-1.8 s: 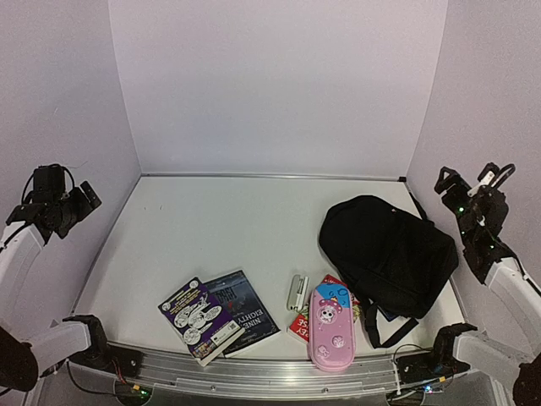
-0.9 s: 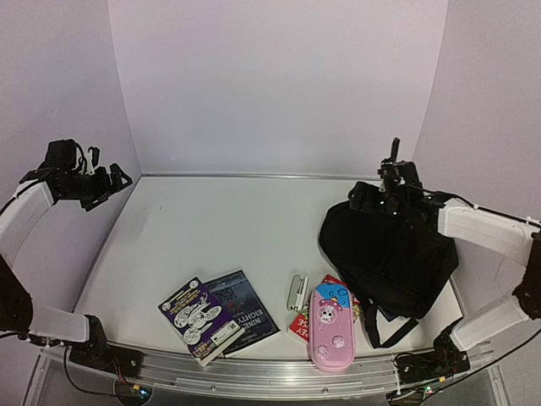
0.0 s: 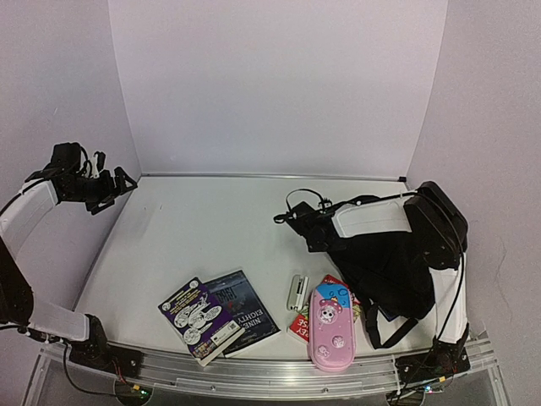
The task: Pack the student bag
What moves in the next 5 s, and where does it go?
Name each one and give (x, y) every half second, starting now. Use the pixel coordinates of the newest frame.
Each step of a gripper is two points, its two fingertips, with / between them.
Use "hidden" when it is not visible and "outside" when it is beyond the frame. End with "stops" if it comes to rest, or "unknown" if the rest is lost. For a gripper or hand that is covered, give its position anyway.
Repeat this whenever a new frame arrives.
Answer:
black backpack: (387, 255) (386, 251) (357, 216) (284, 227) (267, 232) (267, 232) (268, 231) (276, 229) (284, 228) (286, 228) (281, 226)
robot's left gripper: (114, 201)/(136, 185) (114, 201)/(136, 186) (115, 201)/(137, 186) (118, 202)/(139, 186) (152, 213)/(172, 200) (178, 227)/(196, 212) (195, 240)/(208, 230) (228, 255)/(235, 250) (217, 215)/(234, 211) (213, 228)/(231, 219) (228, 218)/(229, 217)
robot's right gripper: (325, 239)/(342, 237) (338, 222)/(338, 222) (309, 176)/(310, 175) (225, 220)/(246, 204) (279, 198)/(312, 197) (299, 224)/(330, 227) (309, 248)/(334, 253) (319, 226)/(339, 232) (309, 190)/(331, 199) (268, 210)/(289, 219) (263, 214)/(277, 224)

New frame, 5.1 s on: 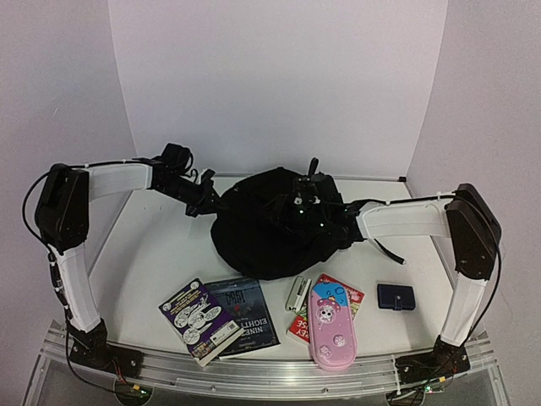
black backpack: (279, 225) (269, 250) stops
robot's left gripper: (227, 210)/(228, 209) (213, 254)/(216, 251) (194, 237)/(205, 227) (204, 243)/(210, 238) (209, 246)/(209, 245) (209, 248)/(210, 247) (209, 248)/(209, 248) (210, 249)/(210, 249) (211, 251)/(211, 250) (208, 252)/(212, 249) (205, 231)/(215, 222)
robot's right gripper: (262, 211)/(275, 221) (252, 205)/(263, 216) (230, 228)/(240, 237) (226, 234)/(234, 242) (225, 237)/(230, 242) (220, 232)/(223, 234) (224, 236)/(229, 242) (220, 233)/(224, 238) (220, 235)/(221, 238) (223, 237)/(223, 237) (222, 230)/(222, 230)

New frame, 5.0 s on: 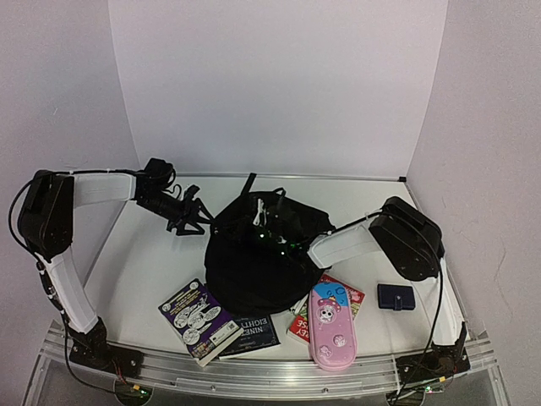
black backpack: (267, 250) (267, 250) (266, 250) (266, 250) (267, 250) (267, 250) (267, 250) (267, 249) (261, 243) (253, 231) (260, 220)
robot's left gripper: (204, 232)/(215, 223) (210, 238)/(222, 227) (219, 235)/(220, 234) (216, 235)/(217, 234) (214, 235)/(215, 235) (192, 237)/(208, 224) (194, 267)/(212, 252) (210, 260)/(210, 259) (204, 241)/(204, 240) (196, 220)/(197, 220) (201, 204)/(205, 201)
robot's right gripper: (221, 228)/(221, 228) (220, 233)/(220, 233) (213, 242)/(213, 242) (208, 264)/(208, 264) (232, 273)/(232, 273) (225, 277)/(225, 277) (219, 278)/(219, 278) (225, 274)/(225, 274) (242, 261)/(242, 261) (255, 269)/(256, 269) (236, 269)/(236, 269)

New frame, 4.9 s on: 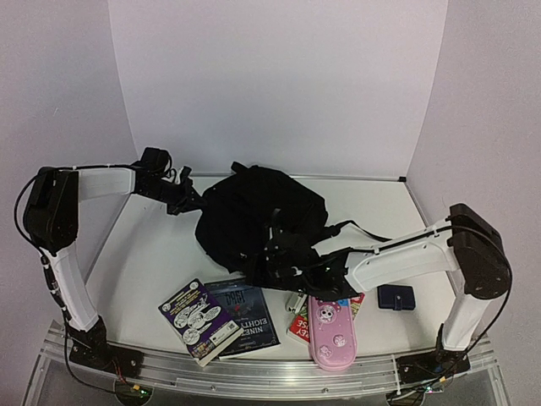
black backpack: (260, 220) (260, 220) (260, 220) (260, 220) (260, 220) (260, 220) (259, 220) (257, 220) (252, 220) (246, 220) (246, 221)
robot's left gripper: (205, 205)/(206, 205) (177, 208)/(194, 196) (196, 239)/(215, 223) (203, 250)/(219, 237) (211, 245)/(215, 242) (212, 244)/(213, 243) (212, 243)/(213, 243) (206, 240)/(207, 239) (194, 237)/(194, 236) stops
robot's right gripper: (245, 268)/(245, 268) (219, 271)/(219, 271) (237, 270)/(247, 271) (236, 261)/(249, 262) (232, 267)/(245, 266) (228, 267)/(238, 267) (231, 266)/(231, 266) (244, 265)/(244, 265) (271, 264)/(271, 264) (281, 257)/(283, 257) (232, 274)/(246, 274)

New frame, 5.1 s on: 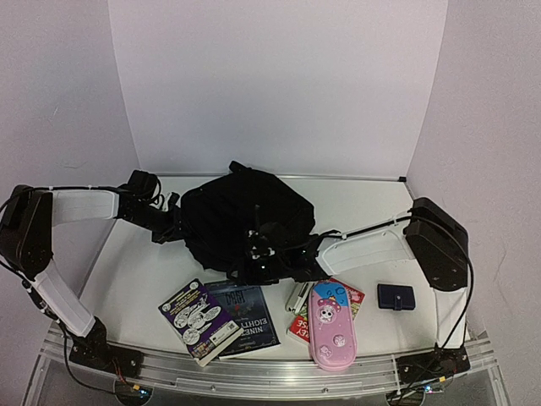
black backpack: (246, 221) (242, 220) (238, 219) stops
robot's right gripper: (231, 274)/(245, 274) (239, 271)/(239, 271) (281, 255)/(281, 255) (275, 259)/(284, 260) (230, 264)/(244, 264) (237, 268)/(241, 268) (248, 261)/(248, 261) (272, 242)/(272, 242) (266, 238)/(280, 236) (203, 231)/(224, 223) (203, 241)/(212, 238)

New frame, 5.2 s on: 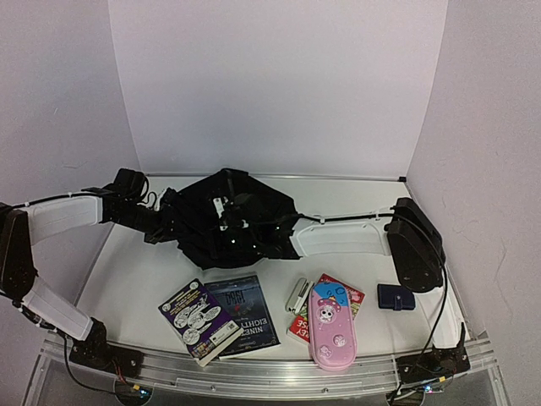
black backpack: (235, 221) (253, 223) (264, 224) (267, 227) stops
purple paperback book: (201, 321) (201, 321) (201, 321) (201, 321) (201, 321) (201, 321) (201, 321) (201, 321) (199, 310) (216, 219) (212, 197)
robot's left gripper: (188, 234)/(188, 234) (183, 234)/(183, 234) (196, 229)/(196, 229) (200, 233)/(206, 228) (167, 229)/(185, 217) (157, 290)/(175, 273) (161, 296)/(178, 279) (162, 296)/(179, 278) (161, 265)/(180, 243) (173, 217)/(187, 199) (190, 214)/(198, 199)
robot's right gripper: (208, 238)/(208, 238) (288, 192)/(289, 192) (321, 192)/(322, 192) (310, 219)/(316, 221) (316, 198)/(335, 206) (249, 265)/(269, 266) (228, 311)/(244, 311) (216, 317)/(226, 320) (217, 306)/(220, 307) (235, 222)/(238, 223) (232, 207)/(234, 209)

